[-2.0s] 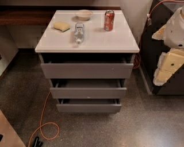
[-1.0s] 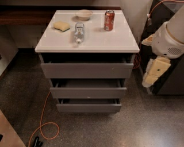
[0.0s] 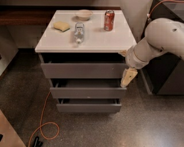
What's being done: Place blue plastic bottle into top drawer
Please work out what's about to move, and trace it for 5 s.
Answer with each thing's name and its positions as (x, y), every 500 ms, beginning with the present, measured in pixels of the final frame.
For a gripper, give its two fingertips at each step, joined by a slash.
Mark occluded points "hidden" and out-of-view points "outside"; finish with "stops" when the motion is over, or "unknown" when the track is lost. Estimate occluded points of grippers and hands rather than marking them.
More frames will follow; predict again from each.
grey drawer: (87, 66) (87, 66) (87, 66) (87, 66) (87, 66) (87, 66) (87, 66) (87, 66) (87, 68) stops
robot gripper: (118, 53)/(122, 86) (112, 56)/(117, 87) (108, 57)/(114, 87) (106, 58)/(112, 86) (104, 59)/(111, 86) (102, 59)/(109, 85) (101, 60)/(106, 82) (101, 62)/(103, 76) (101, 65)/(102, 73) (101, 67)/(102, 75) (101, 67)/(102, 75)

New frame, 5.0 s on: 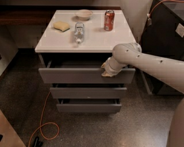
grey drawer: (87, 70) (87, 72) (87, 74) (87, 75) (86, 78) (86, 80) (86, 80) stops
robot gripper: (101, 67)/(102, 75) (101, 71)/(102, 79) (101, 75)/(102, 82) (101, 77)/(102, 84) (101, 82)/(102, 90) (102, 84)/(102, 92) (102, 86)/(103, 94) (99, 89)/(100, 91) (94, 87)/(95, 89) (87, 69)/(97, 95) (83, 55)/(93, 90)

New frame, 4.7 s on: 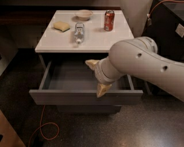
robot gripper: (86, 62)/(98, 96) (82, 51)/(90, 87) (77, 41)/(83, 77) (74, 33)/(77, 67) (71, 26)/(79, 58) (70, 24)/(85, 51) (68, 28)/(92, 50) (67, 28)/(93, 47) (66, 26)/(95, 43) (65, 25)/(96, 38) (63, 28)/(96, 36)

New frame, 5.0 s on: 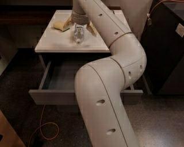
clear blue plastic bottle: (79, 33) (79, 33) (80, 33) (80, 33) (79, 32) (79, 31) (77, 32) (76, 36) (76, 43) (76, 43) (76, 47)
robot gripper: (63, 28)/(96, 36) (63, 30)/(95, 37) (69, 33)/(91, 37) (74, 34)/(87, 37) (72, 33)/(86, 37) (71, 32)/(84, 37) (70, 34)/(83, 40) (69, 38)/(82, 44) (68, 45)/(82, 51) (68, 46)/(82, 51) (67, 49)/(83, 54)

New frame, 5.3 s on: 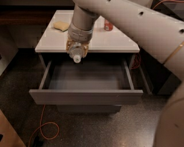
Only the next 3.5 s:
clear blue plastic bottle: (77, 50) (79, 57) (80, 64) (82, 68) (83, 69) (81, 72) (79, 74) (78, 77)
robot gripper: (68, 52)/(85, 57) (69, 60)/(87, 63) (70, 68)/(88, 70) (73, 72)/(90, 73) (76, 73)/(90, 73) (74, 75)/(88, 76) (72, 78)/(86, 78) (71, 79)/(85, 80)

